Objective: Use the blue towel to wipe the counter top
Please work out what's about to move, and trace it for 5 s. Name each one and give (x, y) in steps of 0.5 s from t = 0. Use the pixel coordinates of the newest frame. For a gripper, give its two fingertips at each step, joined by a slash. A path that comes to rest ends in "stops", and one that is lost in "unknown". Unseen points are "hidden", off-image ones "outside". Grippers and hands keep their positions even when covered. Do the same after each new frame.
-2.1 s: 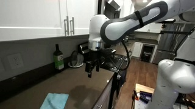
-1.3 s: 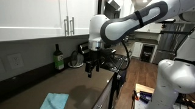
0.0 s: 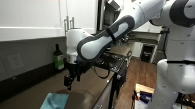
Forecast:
blue towel: (54, 103) (54, 103) (54, 103) (54, 103) (54, 103) (54, 103) (54, 103) (56, 101) (60, 95) (65, 87) (66, 86)
gripper: (78, 81)/(70, 89) (72, 88)/(63, 97) (67, 92)/(58, 102) (65, 93)/(56, 103) (63, 93)/(54, 103) (60, 97)/(51, 107) (60, 101)/outside (62, 98)/(53, 108) (67, 89)/(59, 98) (73, 83)/(66, 89) (75, 81)/(67, 87)

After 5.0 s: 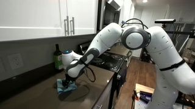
blue towel: (66, 86) (66, 84) (67, 83) (67, 83) (71, 82) (75, 80) (79, 78) (82, 78) (80, 83) (75, 87) (74, 88)
gripper: (75, 81)/(67, 87) (72, 81)/(68, 85) (70, 83)/(69, 84) (70, 83)/(70, 83) (71, 83)/(71, 83) (73, 82)/(73, 82) (81, 75)/(80, 75) (84, 74)/(83, 74) (80, 80)/(80, 81) (73, 87)/(73, 87) (72, 86)/(72, 86)

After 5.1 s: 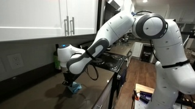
blue towel: (74, 88) (73, 87) (73, 89) (72, 90) (71, 92) (73, 85) (75, 80) (78, 79) (80, 80) (73, 88) (69, 92)
gripper: (72, 86)/(71, 86) (71, 86)/(71, 86) (71, 86)/(71, 86) (73, 88)/(69, 92) (69, 95)/(67, 97) (67, 90)/(66, 90) (75, 80)/(74, 80) (80, 78)/(79, 78) (77, 84)/(77, 84) (70, 93)/(70, 93) (64, 99)/(64, 99)

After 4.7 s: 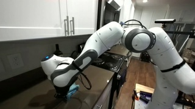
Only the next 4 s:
blue towel: (70, 91) (68, 92) (72, 84) (79, 79) (83, 79) (82, 84) (78, 91) (76, 95) (74, 98)
gripper: (67, 96)/(67, 97) (64, 97)/(64, 98) (69, 87)/(69, 87) (77, 81)/(76, 81) (80, 82)/(80, 82) (79, 89)/(79, 89) (75, 96)/(75, 96) (75, 100)/(72, 103) (75, 97)/(68, 106)

